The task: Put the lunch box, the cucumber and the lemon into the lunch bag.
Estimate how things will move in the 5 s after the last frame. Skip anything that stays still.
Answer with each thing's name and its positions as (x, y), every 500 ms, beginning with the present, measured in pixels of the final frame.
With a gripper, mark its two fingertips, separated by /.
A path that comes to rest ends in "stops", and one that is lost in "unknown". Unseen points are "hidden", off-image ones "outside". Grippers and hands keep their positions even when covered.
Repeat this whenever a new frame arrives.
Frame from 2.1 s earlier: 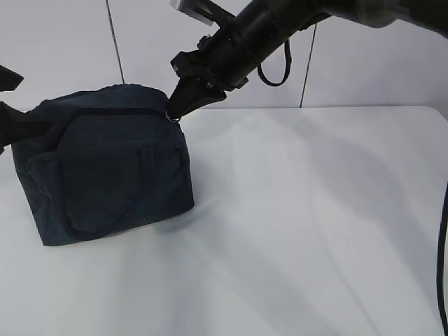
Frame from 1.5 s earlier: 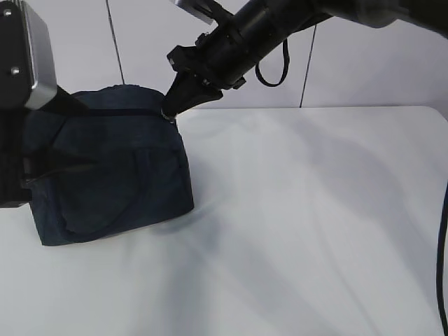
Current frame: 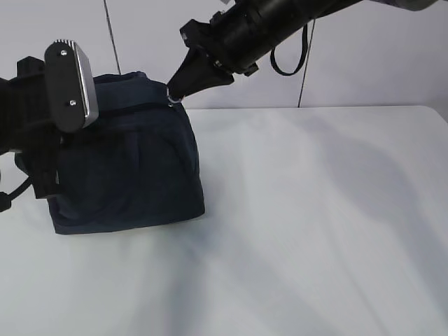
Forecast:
navy fabric lunch bag: (117, 154) (120, 157) (120, 160) (128, 163) (130, 162) (130, 160) (128, 155) (123, 155) (120, 152) (118, 150) (117, 147)
robot's left gripper: (102, 136)/(102, 137) (104, 139)/(104, 139) (105, 140)/(105, 140) (106, 140)/(106, 140) (107, 140)/(107, 140) (107, 139)/(107, 139) (106, 132)/(106, 133) (105, 133)/(106, 133) (106, 132)/(106, 133) (103, 120)/(103, 120) (102, 116)/(102, 116)
robot's right gripper: (173, 94)/(173, 94) (197, 110)/(197, 110) (200, 128)/(200, 128) (214, 120)/(214, 120) (219, 124)/(219, 124) (215, 115)/(215, 115) (208, 104)/(208, 104) (211, 132)/(211, 132) (205, 126)/(205, 126) (201, 103)/(201, 103) (205, 107)/(205, 107)

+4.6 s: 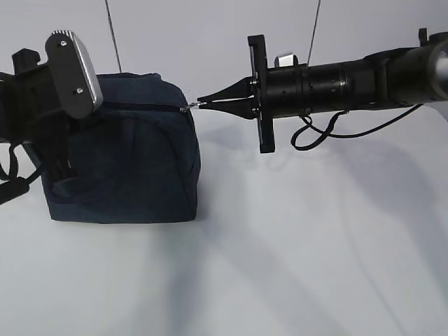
navy fabric lunch bag: (118, 149) (117, 147) (117, 145) (108, 150) (109, 150) (110, 151) (112, 152) (111, 154) (111, 156) (112, 157) (113, 159)
robot's left gripper: (102, 119)/(103, 119) (102, 116)/(102, 116) (100, 111)/(101, 112) (99, 108)/(99, 108) (99, 108)/(99, 108) (100, 110)/(100, 111) (102, 117)/(102, 118) (104, 124)/(104, 124) (106, 130)/(106, 130) (108, 134)/(108, 134) (113, 137)/(113, 137)
robot's right gripper: (201, 103)/(201, 103) (205, 107)/(205, 107) (205, 94)/(205, 94) (207, 116)/(207, 116) (208, 145)/(208, 145) (213, 153)/(213, 153) (217, 159)/(217, 159) (214, 157)/(215, 160) (201, 149)/(208, 157) (219, 175)/(224, 172) (240, 142)/(245, 136)

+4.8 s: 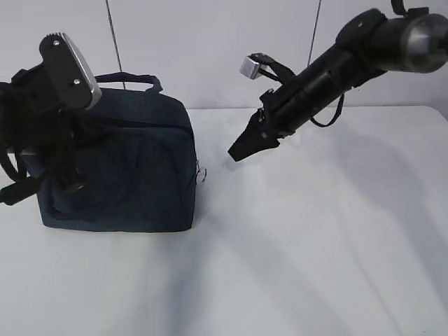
robot's left gripper: (111, 137)/(111, 137) (118, 139)/(119, 142) (113, 126)/(126, 141) (26, 96)/(44, 106) outside/(18, 107) outside outside outside stops
robot's right gripper: (234, 154)/(239, 149) (246, 138)/(251, 132) (249, 120)/(255, 115) (256, 94)/(265, 90) (277, 53)/(289, 50) (326, 40)/(340, 36) (383, 67)/(399, 59) outside outside outside outside

